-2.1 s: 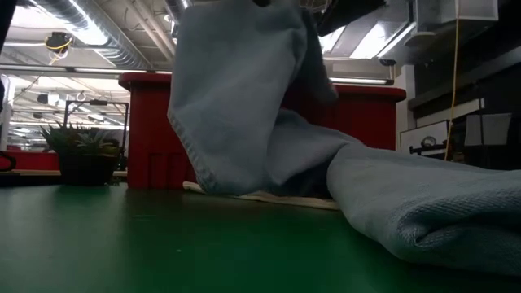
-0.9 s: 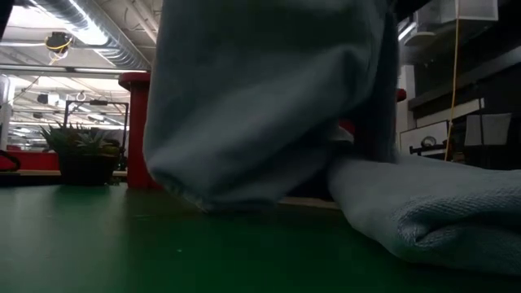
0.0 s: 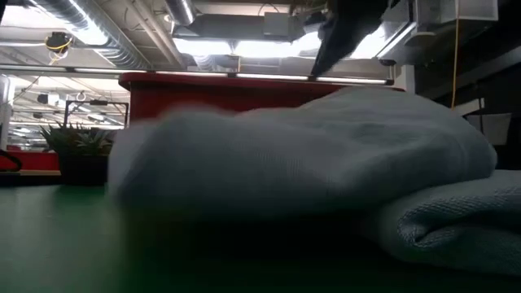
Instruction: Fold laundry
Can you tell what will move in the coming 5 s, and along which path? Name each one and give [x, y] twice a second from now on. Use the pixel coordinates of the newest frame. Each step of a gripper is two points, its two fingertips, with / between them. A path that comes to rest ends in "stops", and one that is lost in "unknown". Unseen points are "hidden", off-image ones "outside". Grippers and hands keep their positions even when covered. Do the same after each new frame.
light blue jeans: [326, 173] [326, 175] [322, 179] [317, 184] [330, 157] [342, 130] stops
right gripper: [310, 79]/[317, 75] [308, 122]/[321, 120] [313, 155]/[326, 153] [278, 113]/[286, 114] outside outside outside outside outside outside outside

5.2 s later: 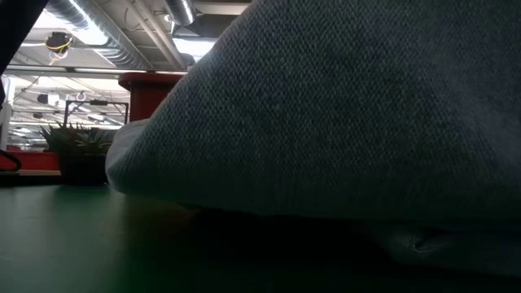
light blue jeans: [342, 132] [342, 131] [342, 130] [342, 131] [340, 135] [338, 138] [309, 138] [297, 142] [297, 145] [297, 151] [297, 156]

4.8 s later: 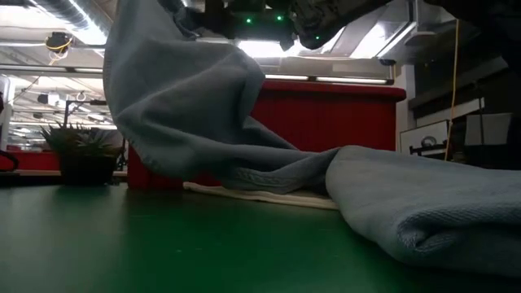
light blue jeans: [297, 155] [297, 157] [296, 159] [292, 161] [289, 163] [289, 161] [285, 159] stops
right gripper: [176, 21]/[181, 13] outside outside outside [374, 153]/[386, 152] [411, 179]/[423, 177] [431, 175]/[444, 173] [389, 130]/[401, 122] [328, 135]/[337, 132] [370, 158]/[381, 156] [411, 186]/[423, 184]

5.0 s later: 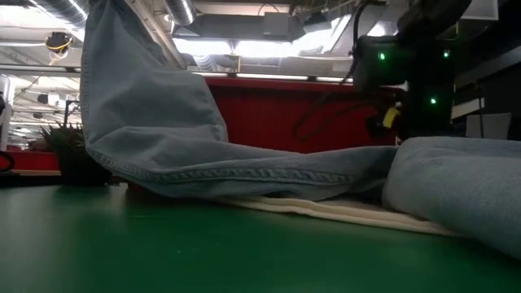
light blue jeans: [283, 158] [285, 159] [287, 160] [293, 160] [305, 163] [322, 164] [326, 167] [326, 169] [326, 169] [325, 170] [322, 173]
left gripper: outside outside outside outside outside [335, 39]/[348, 34] [315, 81]/[329, 67] [186, 74]/[192, 71] [102, 119]/[110, 116] [83, 184]/[96, 181] [88, 184]/[96, 181]
right gripper: [411, 186]/[423, 184] [398, 161]/[409, 160] [386, 137]/[396, 135] [309, 62]/[314, 61] [335, 55]/[341, 53] [382, 19]/[388, 17] outside [406, 70]/[424, 69] [382, 91]/[402, 87] [369, 110]/[383, 110] [364, 154]/[377, 154]

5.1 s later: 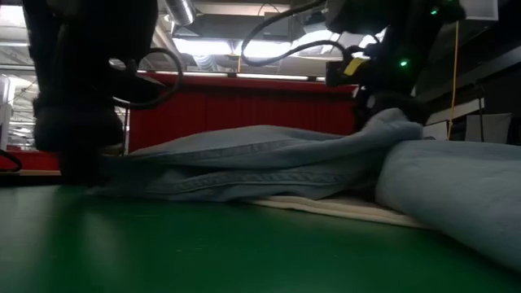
light blue jeans: [322, 174] [301, 175] [285, 176] stops
left gripper: [90, 184]/[96, 181] [23, 150]/[29, 146] outside outside outside [90, 98]/[98, 95] [92, 134]/[104, 131] [92, 167]/[108, 163] [87, 182]/[106, 176] [85, 187]/[104, 182] [82, 168]/[94, 166]
right gripper: [363, 163]/[376, 163] [363, 164]/[374, 164] [411, 177]/[423, 177] [431, 177]/[444, 177] [419, 163]/[433, 163] [367, 146]/[387, 149] [351, 148]/[367, 149] [342, 153]/[355, 151] [332, 152]/[344, 151] [330, 151]/[342, 150] [337, 144]/[348, 143]

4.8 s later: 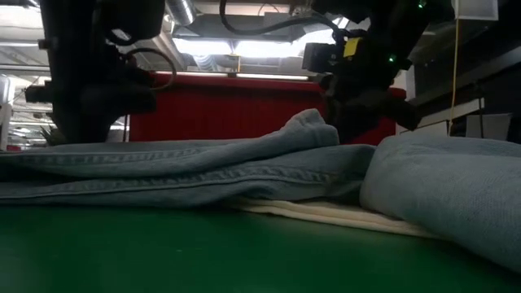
left gripper: [81, 169]/[94, 167] [83, 166]/[95, 164] [87, 164]/[99, 162] [98, 164]/[109, 161] [105, 167]/[117, 163] [104, 177]/[118, 173] [102, 188]/[118, 183] [100, 187]/[116, 183] [98, 179]/[112, 175] [106, 177]/[121, 173] [88, 186]/[104, 182]
right gripper: [332, 150]/[344, 148] [344, 134]/[354, 134] [346, 115]/[358, 114] [323, 94]/[344, 108] [307, 91]/[334, 120] [313, 112]/[335, 131] [319, 132]/[336, 143] [316, 129]/[332, 132] [309, 112]/[322, 106] [264, 142]/[281, 142] [300, 186]/[316, 184]

